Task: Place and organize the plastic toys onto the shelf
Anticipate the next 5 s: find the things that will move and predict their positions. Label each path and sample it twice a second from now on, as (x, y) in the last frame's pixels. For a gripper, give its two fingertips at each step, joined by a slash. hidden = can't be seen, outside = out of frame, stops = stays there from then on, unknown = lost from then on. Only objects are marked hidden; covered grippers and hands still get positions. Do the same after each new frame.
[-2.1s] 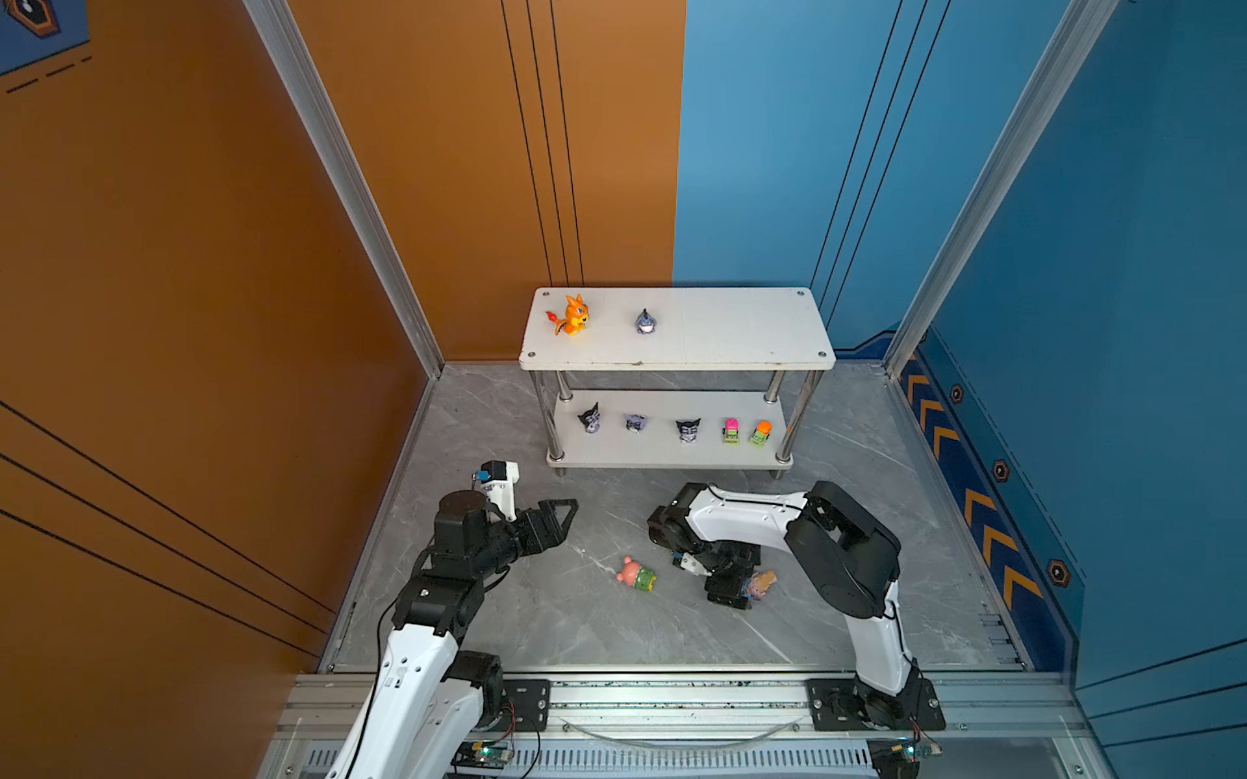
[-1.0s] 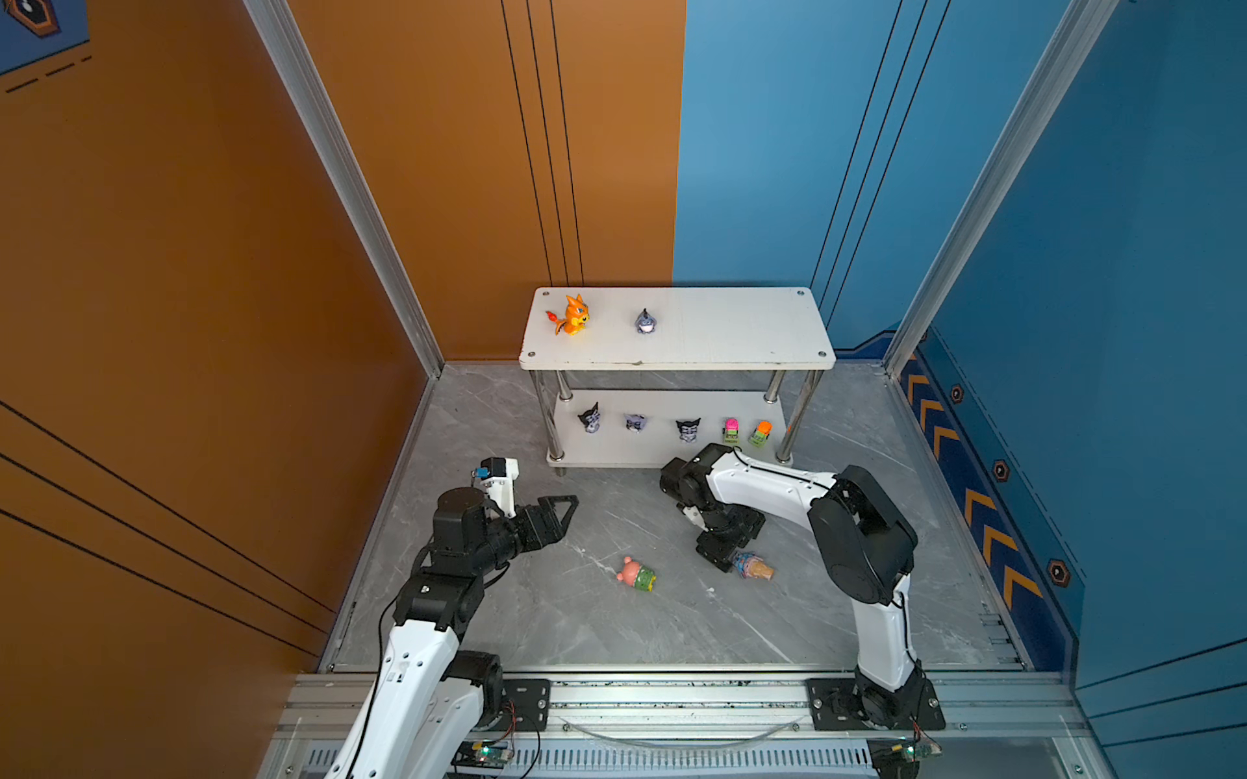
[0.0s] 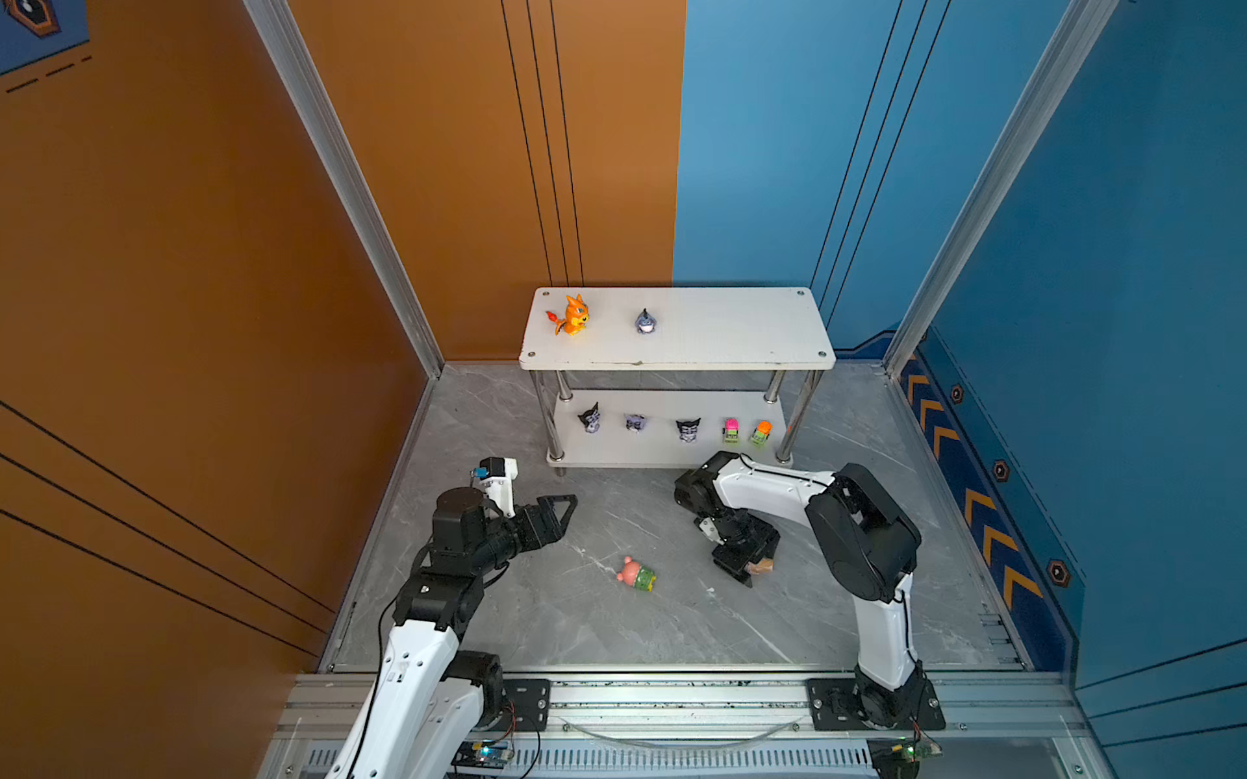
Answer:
blue-haired pink doll figure: (754, 567) (754, 567) (754, 567) (743, 527) (724, 461) (733, 323) (733, 278) (711, 292) (701, 305) stops
robot's right gripper: (750, 585)/(770, 560) (745, 585)/(766, 557) (747, 580)/(761, 560) (738, 566)/(750, 552) (693, 502)/(707, 486) (710, 323)/(730, 313) (715, 275)/(732, 277) (696, 290)/(712, 293) (683, 309)/(700, 310) (685, 313)/(702, 313) (698, 315)/(715, 316)

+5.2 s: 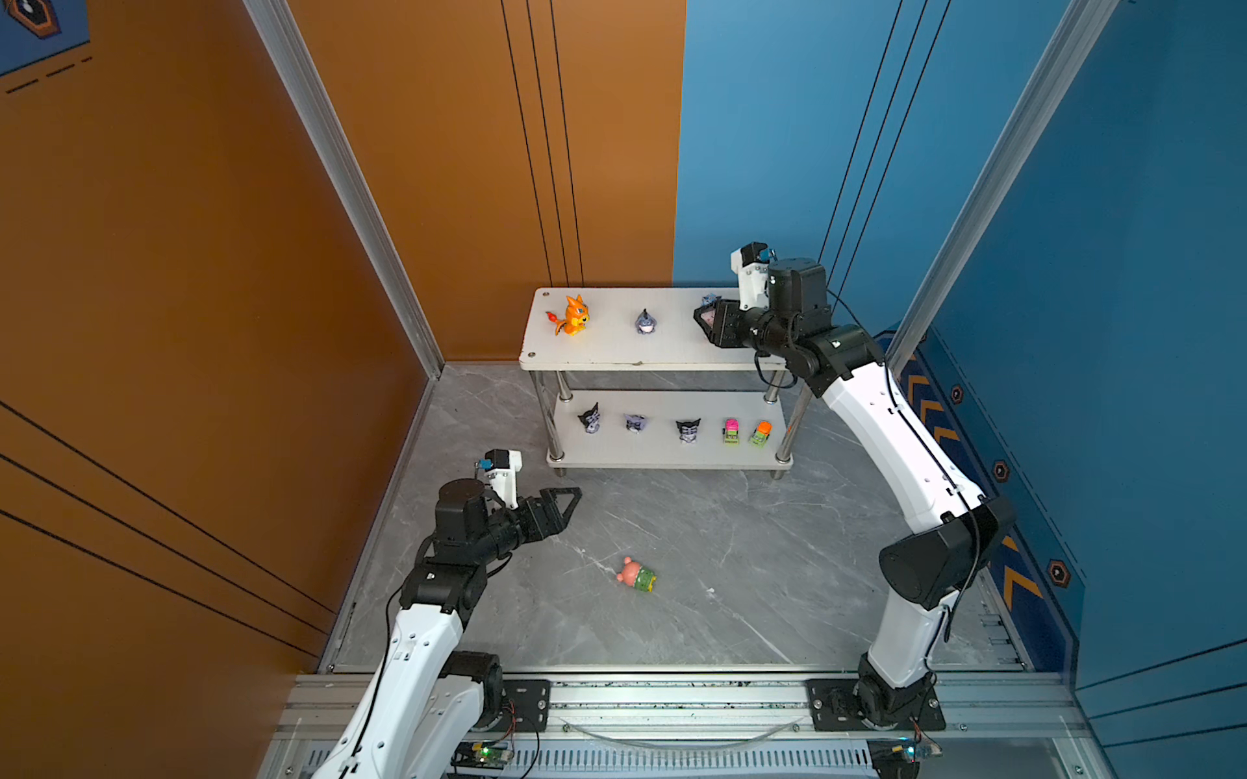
robot's left gripper: (549, 501)/(579, 492) (549, 501)/(579, 492) (549, 500)/(580, 492) (549, 500)/(580, 492) (549, 500)/(580, 492) (549, 500)/(580, 492) (549, 501)/(580, 492) (546, 510)/(580, 501) (536, 520)/(573, 506) (526, 525)/(563, 508) (526, 525)/(563, 508)
robot's right gripper: (698, 314)/(714, 314) (696, 311)/(712, 312) (693, 316)/(713, 315) (689, 319)/(717, 318) (695, 326)/(727, 324) (707, 365)/(740, 357) (715, 479)/(746, 457) (672, 564)/(697, 536) (637, 582)/(655, 548) (633, 591)/(646, 562) (650, 584)/(659, 566)

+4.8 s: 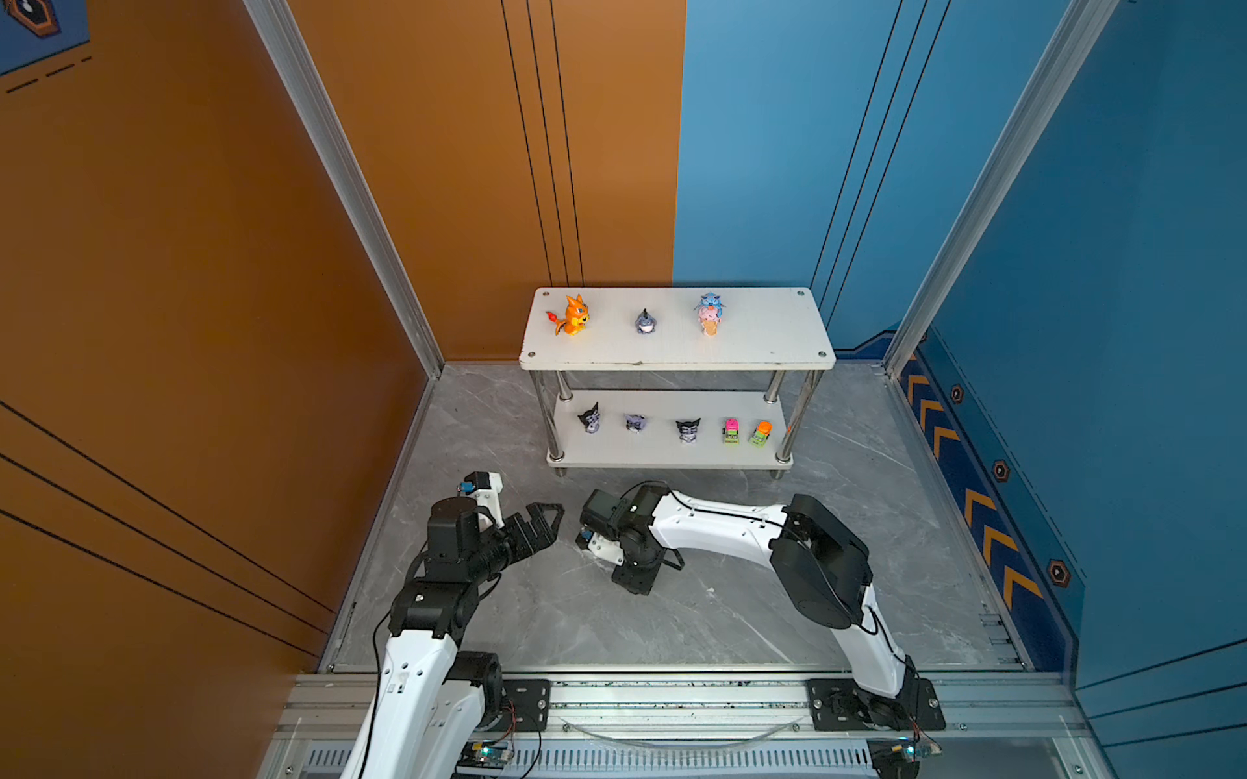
pink and green toy figure: hidden (678, 539) (684, 542) (691, 550) (694, 559) (694, 559) (694, 556) (694, 553) (684, 578) (688, 602) hidden
robot's left gripper: (525, 526)/(561, 509) (561, 518)/(591, 512) (632, 510)/(652, 535) (663, 516)/(678, 563) (686, 536)/(696, 585) (691, 537)/(703, 592) (690, 546)/(697, 569) (686, 545)/(694, 570) (671, 573)/(680, 595) (676, 602)/(688, 617) (679, 580)/(698, 596)
robot's right gripper: (634, 589)/(642, 570) (665, 556)/(670, 542) (681, 556)/(673, 546) (687, 562)/(678, 554) (688, 572)/(679, 566) (687, 575)/(679, 569) (688, 573)/(681, 567) (687, 569)/(682, 563) (705, 497)/(718, 490) (736, 493)/(757, 485) (738, 510)/(760, 501)

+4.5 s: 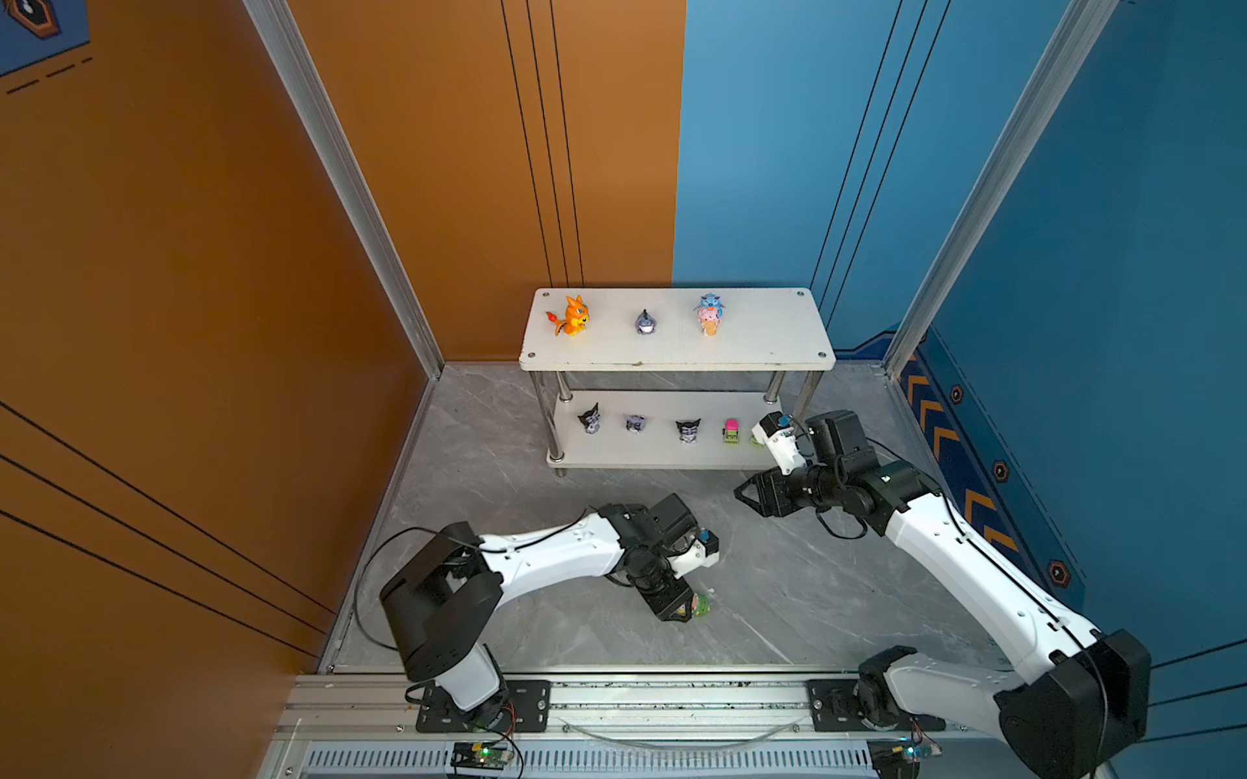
pink and green toy figure: (688, 602) hidden hidden (692, 558) (690, 574) (690, 573) (690, 572) (690, 571) (690, 570) (697, 536) (731, 374)
robot's left gripper: (676, 602)/(688, 617) (679, 580)/(698, 596) (657, 546)/(691, 574) (584, 526)/(626, 544) (580, 524)/(622, 539) stops
robot's right gripper: (736, 493)/(757, 485) (738, 510)/(760, 501) (739, 524)/(764, 511) (703, 527)/(724, 507) (685, 550)/(702, 524) (683, 572)/(696, 542) (674, 573)/(685, 543) (683, 582)/(693, 551) (686, 580)/(692, 562) (678, 565)/(685, 546) (708, 379)/(726, 359)

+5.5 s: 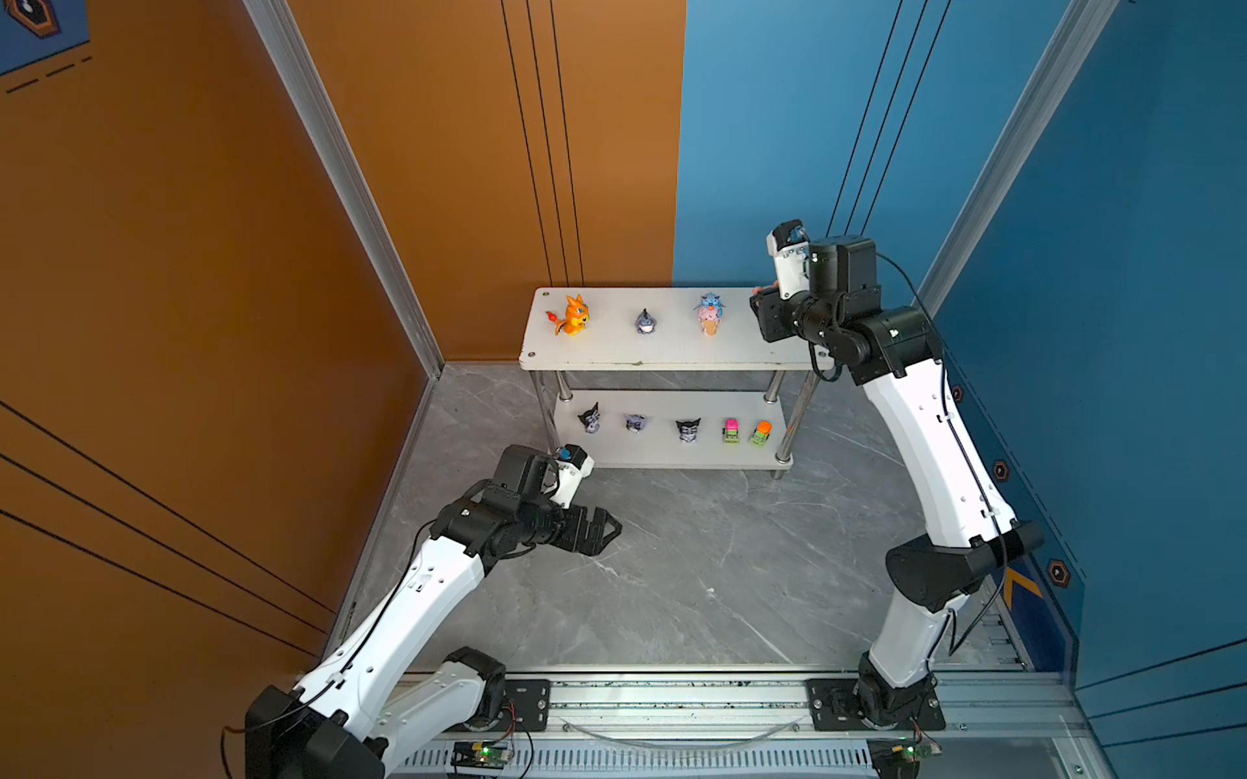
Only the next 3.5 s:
robot's left gripper: (578, 516)/(620, 529) (579, 517)/(620, 529) (579, 517)/(620, 529) (579, 517)/(620, 529) (579, 517)/(620, 529) (541, 483)/(590, 489) (499, 489)/(546, 492) (488, 472)/(536, 470)
robot's right gripper: (753, 301)/(777, 294) (766, 299)/(788, 297) (763, 298)/(785, 297) (758, 302)/(790, 300) (758, 307)/(812, 303) (849, 367)/(918, 369) (824, 522)/(876, 529) (816, 464)/(865, 472)

